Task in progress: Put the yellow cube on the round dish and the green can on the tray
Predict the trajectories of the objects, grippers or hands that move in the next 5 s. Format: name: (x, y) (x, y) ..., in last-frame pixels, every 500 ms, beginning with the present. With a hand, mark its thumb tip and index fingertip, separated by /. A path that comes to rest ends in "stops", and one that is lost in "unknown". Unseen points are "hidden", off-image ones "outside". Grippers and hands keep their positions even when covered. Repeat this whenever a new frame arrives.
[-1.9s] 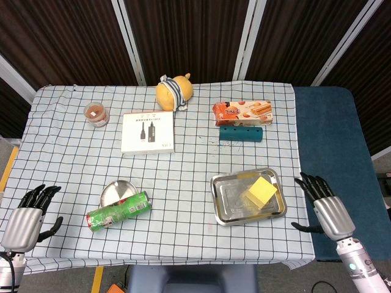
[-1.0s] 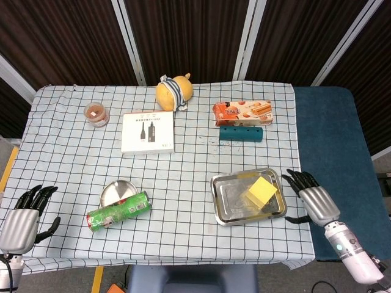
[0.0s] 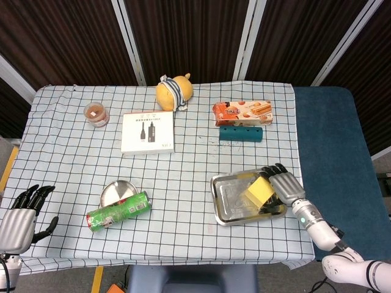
yellow cube: (260, 192) (234, 185) (206, 178) (183, 176) (175, 177) stops
green can: (119, 211) (119, 211) (119, 211) (119, 211) (119, 211) (119, 211) (119, 211) (119, 209) (119, 207) (121, 202) (144, 208)
left hand: (57, 217)/(54, 187) (55, 217)/(52, 187) (52, 217)/(50, 187) (50, 217)/(47, 186) (52, 217)/(49, 186) (65, 220)/(63, 187) (84, 223)/(84, 188) (108, 217)/(111, 186) (117, 218)/(122, 187) (119, 213)/(123, 183) (139, 220)/(147, 194)
right hand: (261, 208)/(258, 173) (238, 199)/(231, 167) (213, 191)/(203, 161) (192, 188)/(180, 156) (194, 190)/(180, 153) (251, 206)/(248, 165) (288, 220)/(291, 176) (290, 224)/(296, 178) stops

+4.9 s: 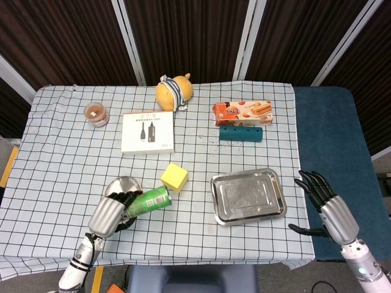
green can: (140, 206) (163, 215) (180, 221) (176, 216) stops
left hand: (135, 218)/(142, 192) (156, 226)/(167, 202) (171, 231)/(186, 209) (167, 221)/(182, 197) (172, 204)/(186, 177) (187, 199)/(203, 173) (190, 193)/(205, 169) (183, 189)/(195, 164) (180, 187)/(191, 162) (159, 183)/(170, 159) (136, 186)/(145, 162)
right hand: (289, 226)/(294, 180) (291, 227)/(297, 180) (293, 228)/(299, 181) (292, 229)/(298, 182) (292, 232)/(296, 186) (292, 233)/(294, 186) (291, 234)/(291, 187) (290, 234)/(289, 187) (288, 235)/(287, 189) stops

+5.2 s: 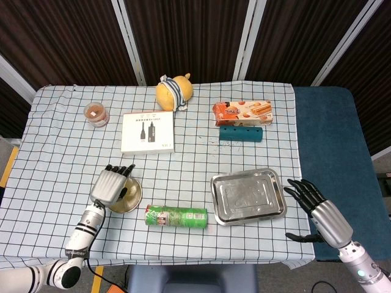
green can: (176, 217) (176, 217) (176, 217) (176, 217) (176, 217) (176, 217) (171, 215) (172, 211) (178, 206) (225, 198) (248, 199)
left hand: (126, 189)/(134, 165) (118, 197)/(127, 169) (107, 195)/(113, 166) (74, 205)/(75, 174) (62, 208)/(60, 176) (59, 208)/(57, 176) (61, 209)/(58, 177) (62, 210)/(60, 178) (63, 212)/(62, 179) stops
right hand: (286, 234)/(284, 188) (286, 234)/(284, 187) (285, 232)/(284, 187) (277, 233)/(271, 187) (233, 235)/(215, 193) (197, 239)/(178, 203) (183, 241)/(166, 207) (181, 231)/(168, 199) (185, 221)/(178, 191) (234, 213)/(227, 184) (252, 211)/(244, 173)

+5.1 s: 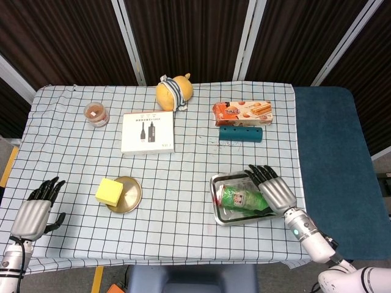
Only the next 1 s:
right hand: (254, 211)/(245, 171) (271, 209)/(269, 165) (307, 198)/(325, 157)

